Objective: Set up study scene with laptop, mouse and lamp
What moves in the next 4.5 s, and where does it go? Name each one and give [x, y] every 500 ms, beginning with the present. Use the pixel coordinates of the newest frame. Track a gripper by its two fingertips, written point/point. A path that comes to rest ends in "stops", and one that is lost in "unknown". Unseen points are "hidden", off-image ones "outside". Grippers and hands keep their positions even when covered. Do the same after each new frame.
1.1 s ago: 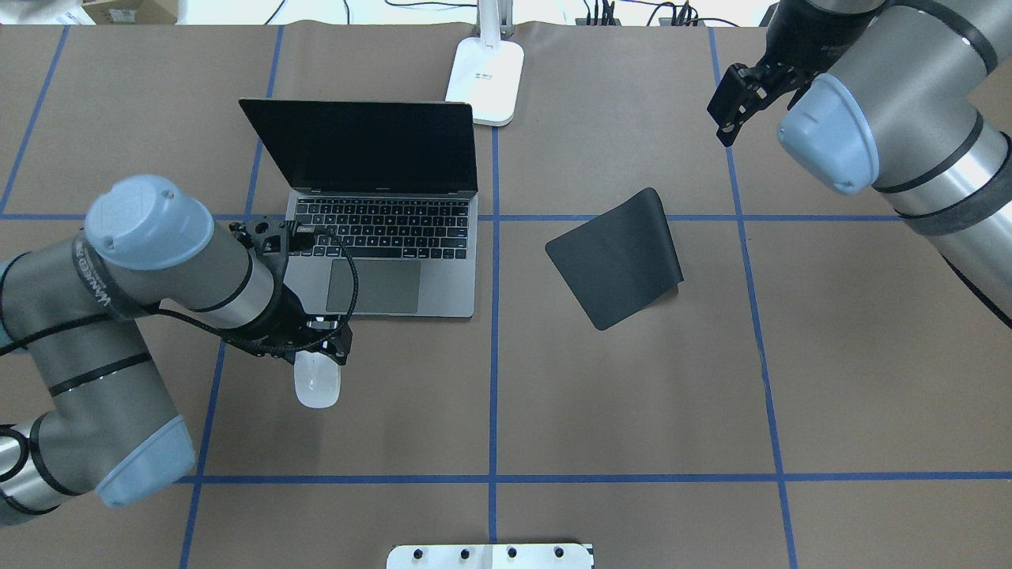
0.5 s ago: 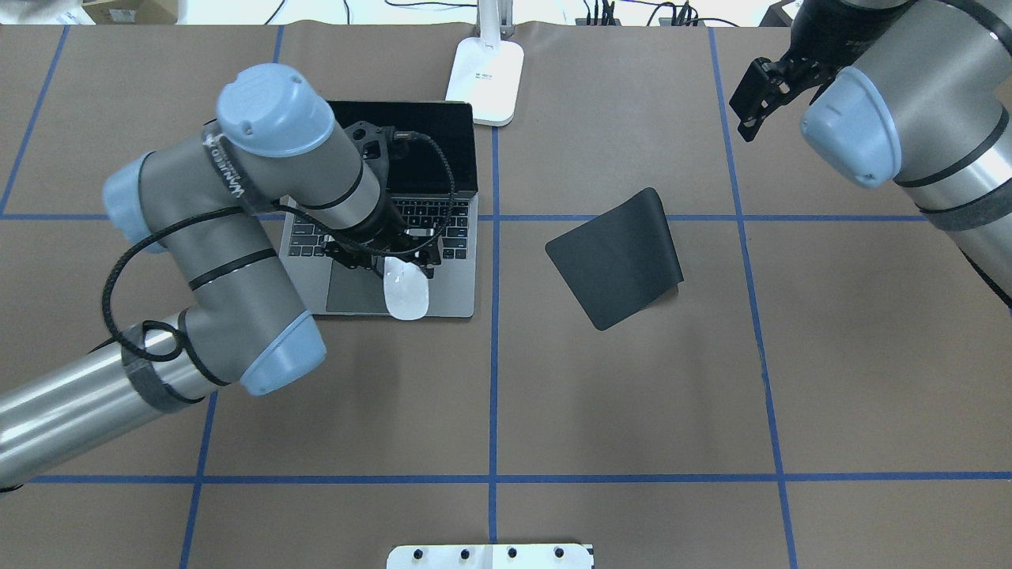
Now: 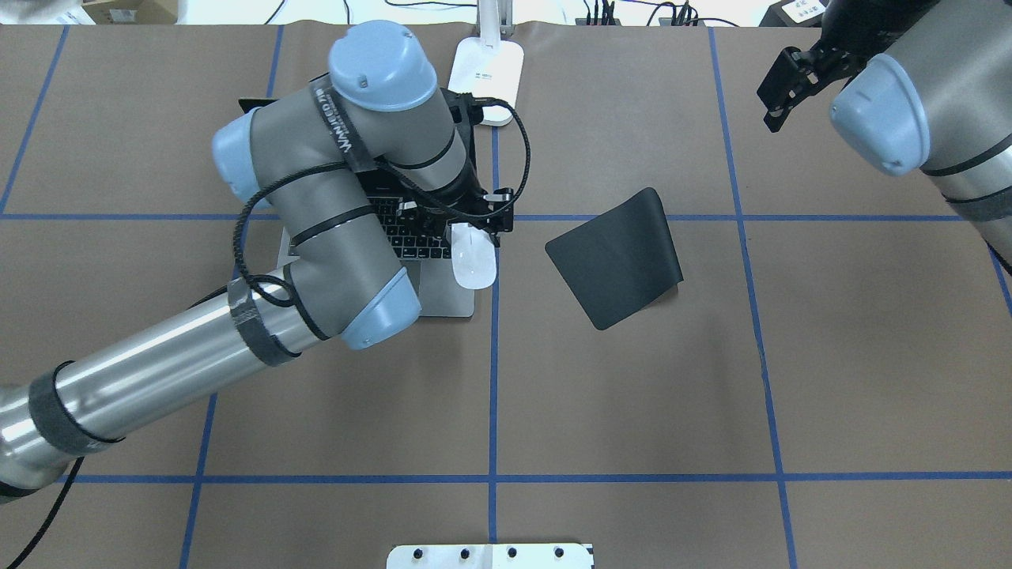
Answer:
white computer mouse: [473, 256] [552, 257] [594, 259] [607, 256] stops
robot's left gripper: [470, 241]/[511, 238] [536, 246]/[576, 243] [573, 247]/[612, 244] [587, 245]/[625, 244] [591, 249]/[642, 247] [579, 251]/[635, 250] [402, 240]/[465, 245] [174, 184]/[236, 201] outside outside
robot's right gripper: [781, 127]/[849, 106] [814, 127]/[883, 107] [821, 126]/[890, 107] [840, 119]/[911, 101] [845, 122]/[915, 105] [882, 126]/[954, 110] [969, 135]/outside [1006, 133]/outside outside outside

